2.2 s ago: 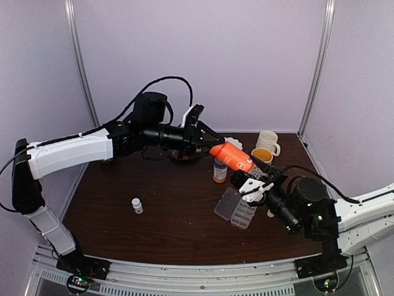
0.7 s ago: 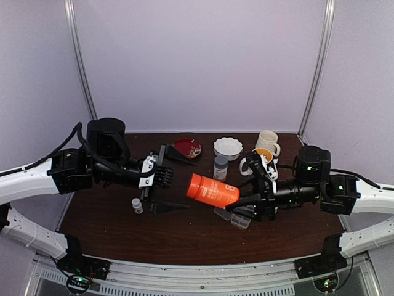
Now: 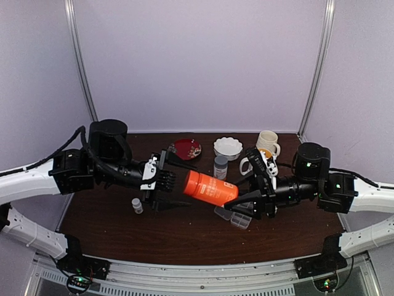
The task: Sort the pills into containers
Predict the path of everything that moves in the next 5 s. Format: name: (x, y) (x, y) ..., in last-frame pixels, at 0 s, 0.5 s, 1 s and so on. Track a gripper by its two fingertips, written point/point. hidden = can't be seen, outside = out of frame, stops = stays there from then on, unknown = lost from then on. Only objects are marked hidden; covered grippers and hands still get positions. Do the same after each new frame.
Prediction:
orange pill bottle: (212, 189) (216, 182) (220, 175) (225, 165) (230, 159) (233, 162) (229, 172) (224, 181) (214, 191) (211, 189) (218, 174)
orange bottle cap: (191, 183) (195, 175) (199, 167) (205, 157) (211, 152) (216, 155) (210, 165) (204, 175) (191, 186) (189, 185) (196, 168)
robot's left gripper: (196, 169)/(190, 204) (195, 174)/(191, 196) (200, 165)/(199, 185) (206, 145)/(212, 155) (211, 159)/(216, 150) (220, 162)/(221, 149) (199, 135)/(207, 118) (159, 124)/(163, 150) (188, 165)/(182, 209) (190, 175)/(187, 198) (197, 163)/(197, 183)
robot's right gripper: (226, 205)/(225, 191) (226, 205)/(225, 191) (230, 198)/(231, 182) (238, 175)/(244, 155) (237, 176)/(245, 158) (241, 177)/(248, 161) (235, 191)/(242, 172) (236, 198)/(242, 179) (227, 206)/(230, 187) (223, 206)/(226, 187) (228, 196)/(232, 175)

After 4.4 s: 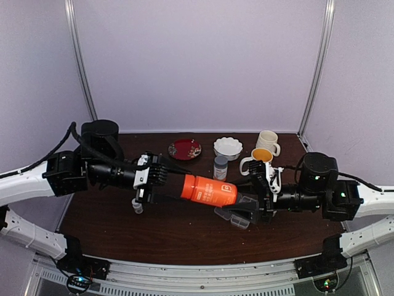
orange pill bottle: (211, 191) (217, 176) (224, 162) (229, 157) (233, 165) (249, 170) (254, 181) (257, 192) (259, 194) (260, 193) (262, 191)
orange bottle cap: (188, 187) (195, 170) (202, 153) (206, 147) (196, 144) (181, 164) hidden (185, 207) stops
robot's left gripper: (190, 176)/(187, 198) (197, 164)/(196, 184) (205, 145)/(209, 155) (206, 147)/(211, 143) (204, 147)/(208, 138) (171, 156)/(182, 157) (175, 185)/(187, 188) (181, 202)/(192, 207) (176, 196)/(198, 206) (197, 193)/(213, 199) (207, 198)/(220, 203)
robot's right gripper: (223, 206)/(226, 188) (228, 197)/(231, 177) (236, 172)/(244, 152) (239, 171)/(249, 152) (240, 179)/(249, 162) (252, 185)/(263, 171) (257, 195)/(267, 185) (259, 208)/(268, 201) (260, 209)/(269, 203) (261, 207)/(271, 202) (260, 206)/(271, 202)

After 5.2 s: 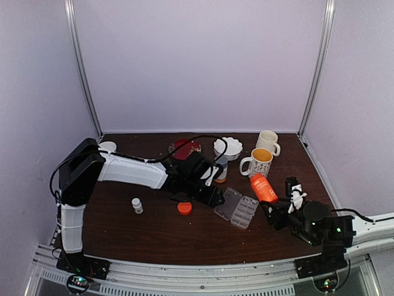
orange pill bottle: (263, 189) (263, 191) (259, 195) (250, 197) (249, 201) (247, 204) (247, 207) (246, 210) (246, 214) stops
clear pill organizer box: (236, 208) (236, 209) (235, 215) (224, 215) (222, 215) stops
robot's left gripper: (213, 198)/(224, 202) (218, 203)/(223, 205) (217, 207)/(219, 207) (205, 208)/(206, 209) (201, 205)/(208, 208) (205, 208)/(211, 211) (206, 209)/(210, 210) (205, 209)/(208, 210) stops
robot's right gripper: (263, 202)/(273, 199) (262, 205)/(272, 202) (258, 208)/(268, 204) (251, 211)/(261, 206) (250, 214)/(260, 209) (249, 216)/(259, 211) (247, 217)/(258, 213) (246, 222)/(257, 219) (245, 224)/(255, 220) stops

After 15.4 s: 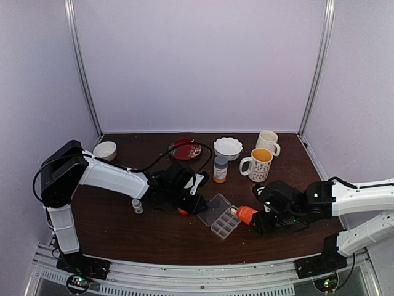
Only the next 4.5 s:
orange pill bottle: (249, 216) (249, 216) (250, 215) (251, 210) (253, 203) (256, 195) (282, 162) (311, 126) (311, 128) (309, 130)
robot's left gripper: (204, 207)/(207, 208) (204, 207)/(207, 208) (204, 207)/(207, 208) (202, 207)/(208, 209) (200, 198)/(207, 201) (178, 199)/(193, 204) (172, 199)/(188, 204) (172, 204)/(188, 209) (179, 203)/(194, 207) (177, 205)/(191, 211)
robot's right gripper: (251, 224)/(263, 220) (252, 225)/(263, 220) (252, 224)/(264, 220) (252, 220)/(263, 215) (256, 215)/(264, 211) (258, 212)/(264, 202) (275, 177)/(284, 163) (308, 147)/(317, 133) (303, 152)/(311, 138) (305, 153)/(313, 139)

